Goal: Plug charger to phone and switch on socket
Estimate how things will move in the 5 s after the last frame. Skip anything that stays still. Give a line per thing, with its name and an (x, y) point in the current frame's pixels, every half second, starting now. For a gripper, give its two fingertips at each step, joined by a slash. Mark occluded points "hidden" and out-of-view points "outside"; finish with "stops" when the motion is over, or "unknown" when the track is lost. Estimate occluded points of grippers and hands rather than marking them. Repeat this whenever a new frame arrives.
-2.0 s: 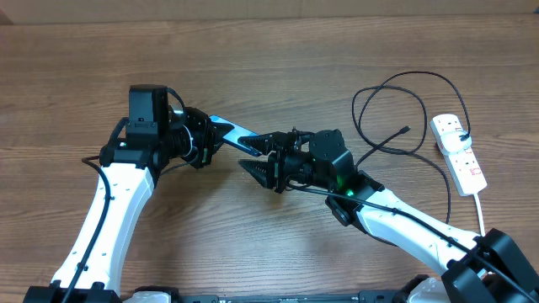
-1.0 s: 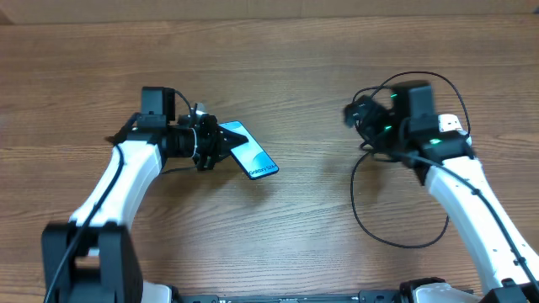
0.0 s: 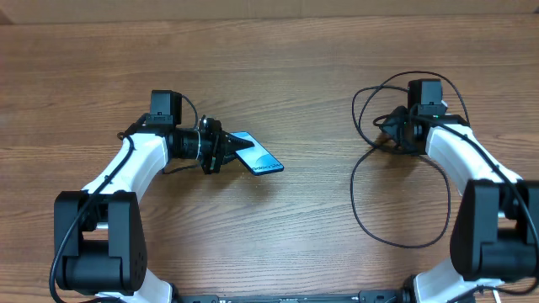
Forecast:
blue-screen smartphone: (255, 153) (255, 153) (256, 138) (255, 130) (256, 133) (257, 130) stops
black charger cable: (404, 152) (404, 152) (403, 153) (403, 161) (393, 167) (381, 168) (377, 166) stops
robot's left gripper: (248, 146)/(248, 146) (248, 146)/(248, 146) (254, 131)/(254, 131) (258, 119)/(258, 119) (258, 124)/(258, 124) (258, 121)/(258, 121) stops
robot's right gripper: (390, 126)/(406, 140) (391, 131)/(403, 141) (390, 132)/(390, 132) (369, 143)/(369, 143) (317, 185)/(317, 185) (281, 184)/(281, 184) (277, 179)/(277, 179) (275, 176)/(275, 176) stops

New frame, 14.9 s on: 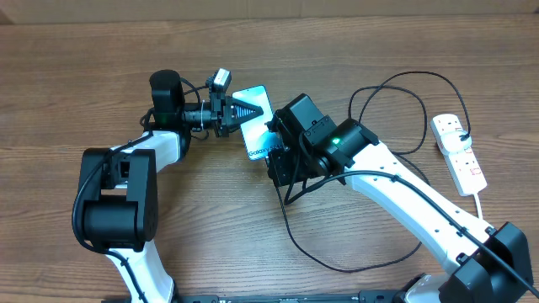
robot's right gripper: (273, 173)/(273, 173) (272, 178)/(286, 174) (277, 176)/(280, 175) (279, 176)/(279, 176) (275, 176)/(275, 176) stops

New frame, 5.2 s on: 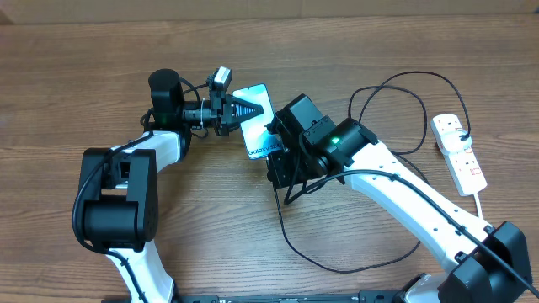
blue-screen smartphone: (257, 121) (257, 121) (256, 122) (258, 123) (261, 123) (261, 120) (261, 118) (261, 116) (261, 116) (263, 118) (294, 134)
black charger cable: (373, 167) (373, 167) (373, 167) (373, 168) (374, 168) (374, 167) (375, 167) (375, 167) (375, 167) (374, 167) (386, 171)
robot's left gripper: (261, 112)/(261, 111) (261, 112)/(261, 111) (260, 112)/(260, 112) (264, 115)/(264, 115) (264, 113)/(264, 113) (264, 110)/(264, 110) (264, 107)/(264, 107) (263, 107)/(263, 107) (263, 106)/(263, 106) (267, 110)/(267, 110) (290, 104)/(290, 104)
robot's right gripper: (273, 176)/(273, 176) (272, 176)/(272, 176) (270, 174)/(270, 174) (269, 172)/(276, 169) (267, 171)/(282, 166) (267, 175)/(290, 169) (281, 172)/(284, 172) (280, 170)/(280, 170) (278, 168)/(278, 168) (270, 164)/(284, 161) (302, 161)/(340, 154)

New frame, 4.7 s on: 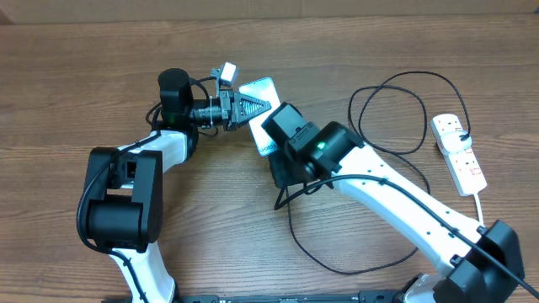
blue-screen smartphone: (265, 116) (313, 146) (271, 157) (266, 166) (264, 178) stops
black charger cable: (376, 167) (393, 173) (374, 178) stops
robot's left gripper: (267, 106)/(267, 106) (310, 139)/(310, 139) (274, 147)/(274, 147) (266, 154)/(266, 154) (259, 167)/(266, 166) (250, 165)/(260, 164) (239, 159)/(268, 156) (203, 150)/(243, 147) (113, 162)/(167, 144) (105, 166)/(158, 145) (112, 164)/(164, 146)
robot's right gripper: (280, 173)/(297, 168) (330, 161)/(384, 153) (341, 152)/(395, 149) (308, 135)/(359, 135) (305, 127)/(355, 131) (300, 118)/(350, 122) (283, 81)/(332, 88) (377, 151)/(407, 167) (487, 136)/(487, 136) (488, 154)/(488, 154) (480, 150)/(480, 150)

